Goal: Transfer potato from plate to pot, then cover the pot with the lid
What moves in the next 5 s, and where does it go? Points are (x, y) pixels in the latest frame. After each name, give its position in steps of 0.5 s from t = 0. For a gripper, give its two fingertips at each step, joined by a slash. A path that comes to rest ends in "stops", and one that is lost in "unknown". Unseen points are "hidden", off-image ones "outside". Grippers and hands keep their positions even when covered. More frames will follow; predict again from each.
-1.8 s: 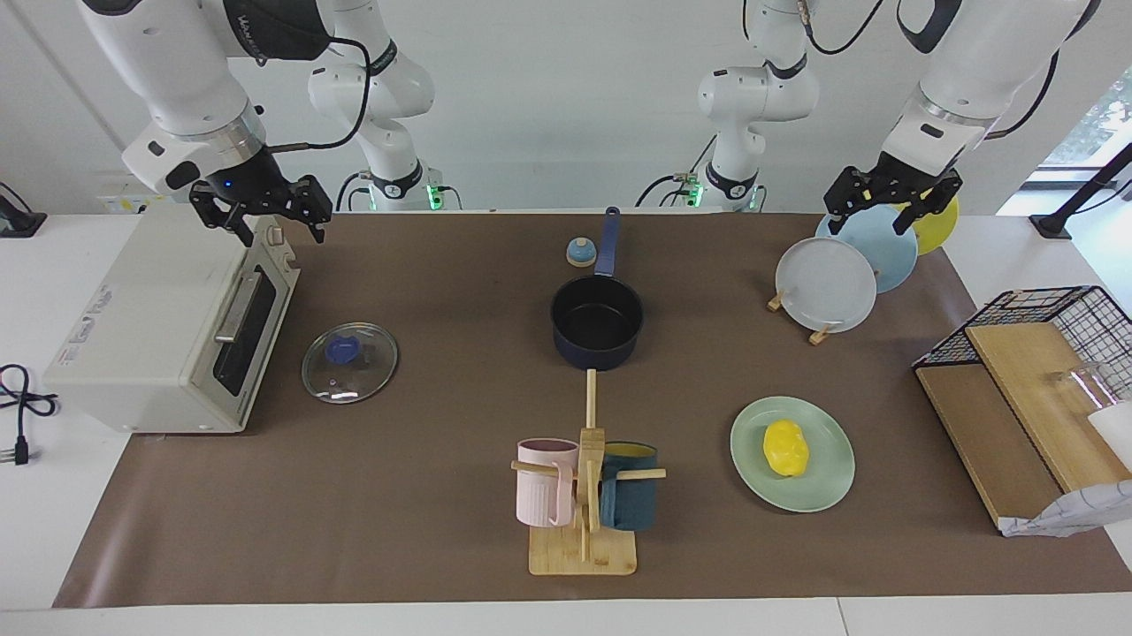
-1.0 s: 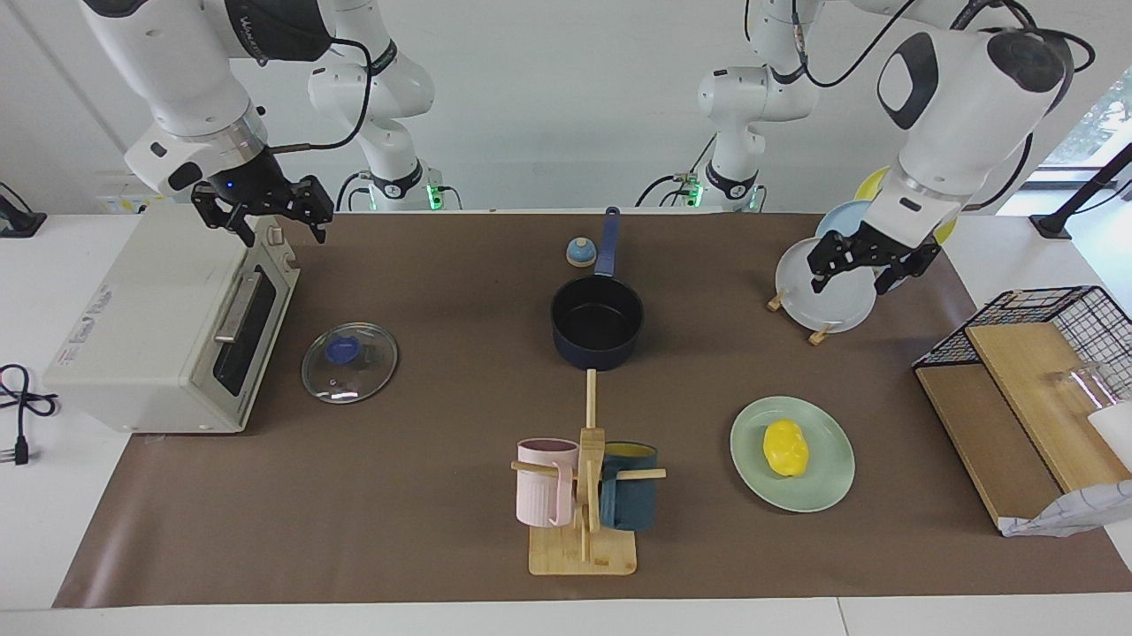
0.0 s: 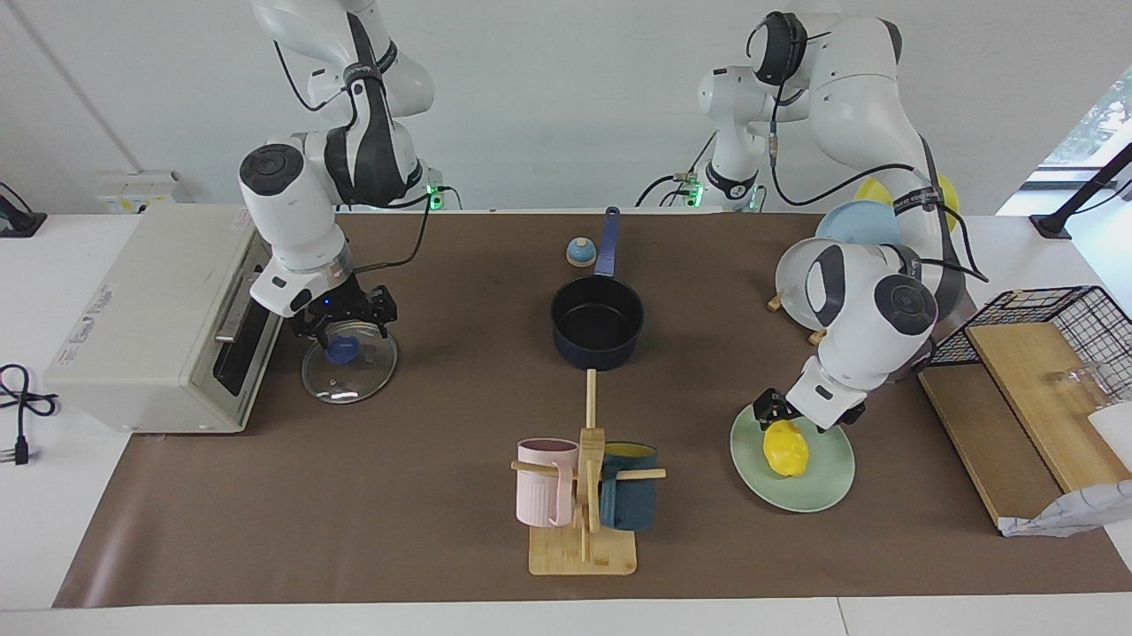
yellow potato: (785, 449) (786, 450) (787, 452) (787, 452) (781, 400) (712, 333) (620, 306) (599, 312) (598, 323) stops
glass lid with blue knob: (348, 362) (348, 362) (348, 362) (348, 362) (348, 362) (348, 362) (348, 362) (346, 362) (348, 359) (364, 351) (393, 342)
robot's left gripper: (767, 426)/(819, 427) (771, 442)/(825, 443) (766, 449)/(818, 450) (767, 450)/(802, 451) (780, 422)/(817, 422) (683, 314)/(720, 311) (587, 308)/(619, 306) (581, 312)/(612, 310) (578, 327)/(608, 326) (576, 321)/(622, 319) (698, 302)/(751, 298)
robot's right gripper: (327, 345)/(381, 336) (311, 356)/(362, 347) (318, 353)/(368, 344) (321, 353)/(371, 344) (324, 354)/(370, 345) (323, 356)/(368, 347) (321, 357)/(362, 349) (325, 357)/(359, 351) (316, 354)/(352, 347) (342, 346)/(380, 338) (369, 335)/(407, 329)

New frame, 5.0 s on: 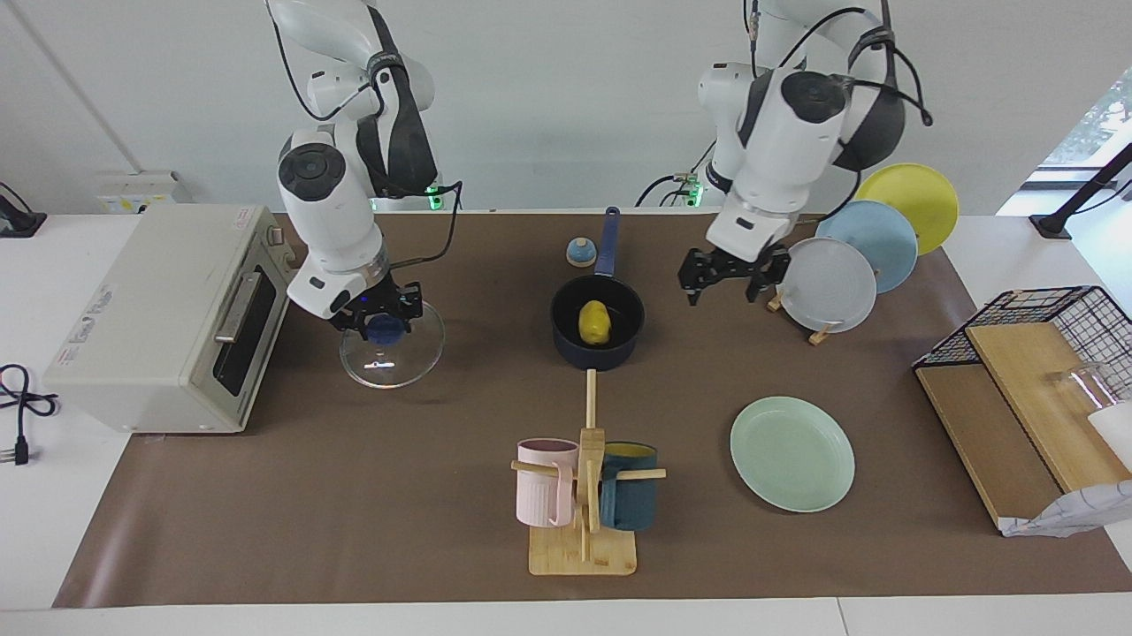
glass lid with blue knob: (391, 343) (484, 303) (562, 279) (596, 273) (600, 282) (597, 297) (594, 307) stops
robot's left gripper: (694, 302)/(748, 298) (813, 265)/(871, 266) (824, 225)/(885, 225) stops
robot's right gripper: (368, 336)/(406, 329) (463, 291)/(501, 288) (549, 259)/(586, 257) (576, 263)/(611, 262) (583, 273)/(618, 271) (576, 293)/(610, 292) (577, 297)/(611, 295) stops

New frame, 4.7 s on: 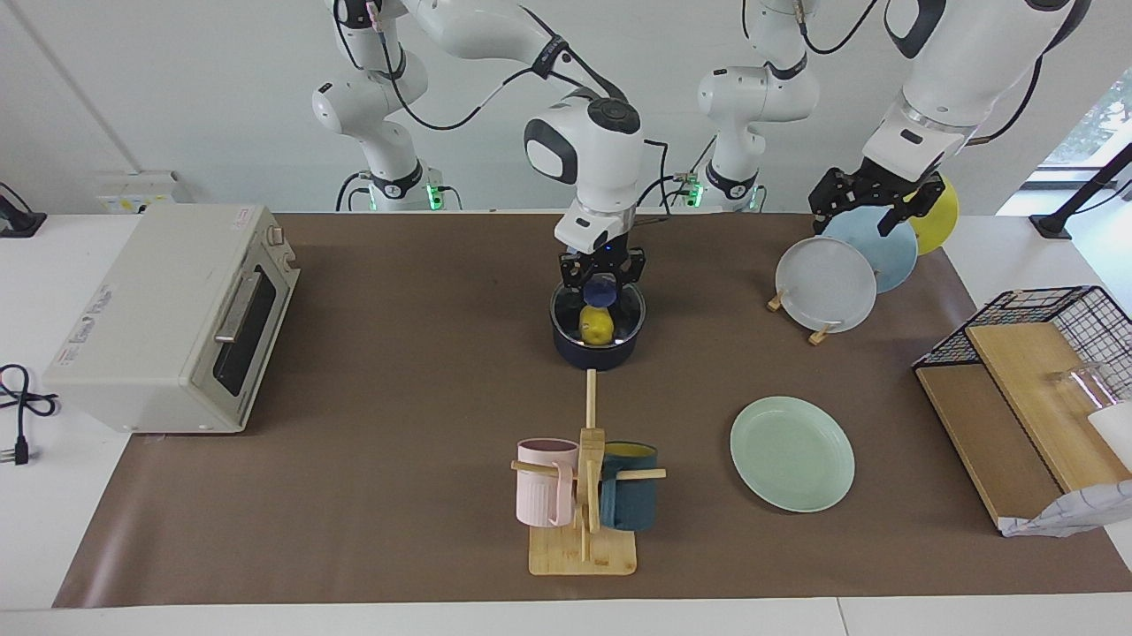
robot's right gripper: (582, 301)/(616, 298) (581, 303)/(614, 300) (581, 303)/(614, 300) (570, 301)/(620, 298) (491, 294)/(548, 292) (347, 259)/(411, 256) (280, 243)/(345, 240) (259, 245)/(323, 242) (250, 245)/(313, 243) stops

